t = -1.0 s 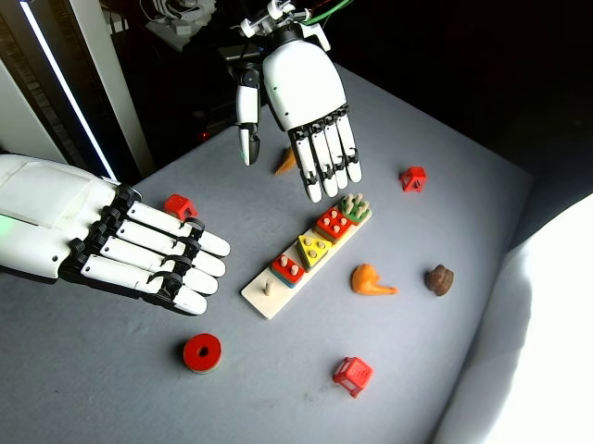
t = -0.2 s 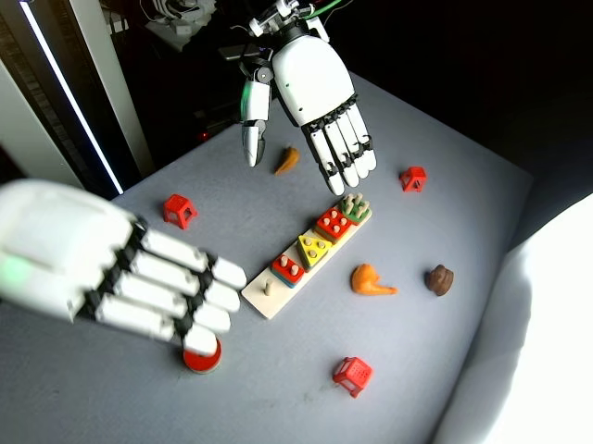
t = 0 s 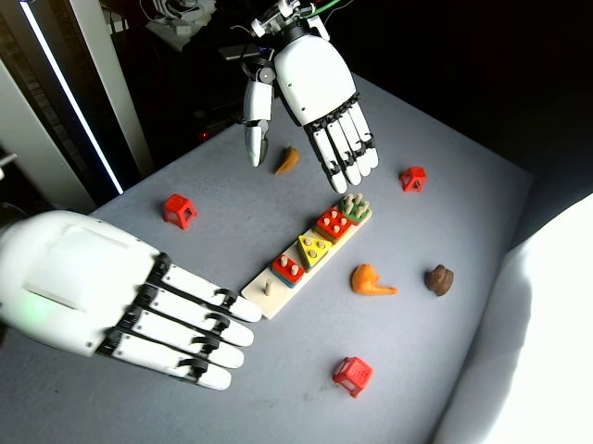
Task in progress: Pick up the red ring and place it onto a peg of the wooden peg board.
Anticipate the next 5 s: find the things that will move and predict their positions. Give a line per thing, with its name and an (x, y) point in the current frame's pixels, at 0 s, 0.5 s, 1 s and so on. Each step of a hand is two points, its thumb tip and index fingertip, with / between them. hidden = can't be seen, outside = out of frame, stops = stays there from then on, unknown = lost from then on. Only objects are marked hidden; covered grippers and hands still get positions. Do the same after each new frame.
left robot hand: (171, 301)/(259, 314) (178, 331)/(243, 363) (190, 333)/(241, 353) (185, 344)/(236, 364) (187, 346)/(227, 361) (188, 346)/(223, 360) (201, 330)/(232, 341) (232, 287)/(265, 297) (254, 260)/(287, 271) (258, 270)/(291, 280) (260, 277)/(293, 288)
right robot hand: (256, 166)/(342, 192) (262, 166)/(350, 190) (269, 166)/(355, 187) (271, 167)/(355, 186) (261, 167)/(344, 190) (253, 164)/(338, 188) (245, 162)/(329, 188) (240, 164)/(326, 192) (244, 164)/(331, 192) (237, 160)/(324, 190) (222, 157)/(309, 191)

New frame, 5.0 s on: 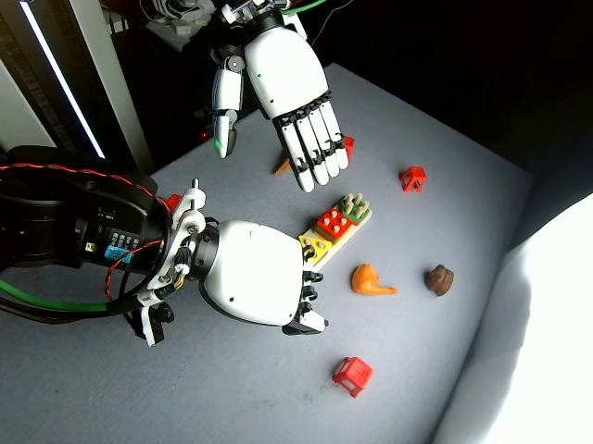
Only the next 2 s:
left robot hand: (260, 277)/(293, 288) (257, 272)/(289, 281) (256, 276)/(296, 282) (213, 271)/(263, 282) (170, 266)/(230, 281)

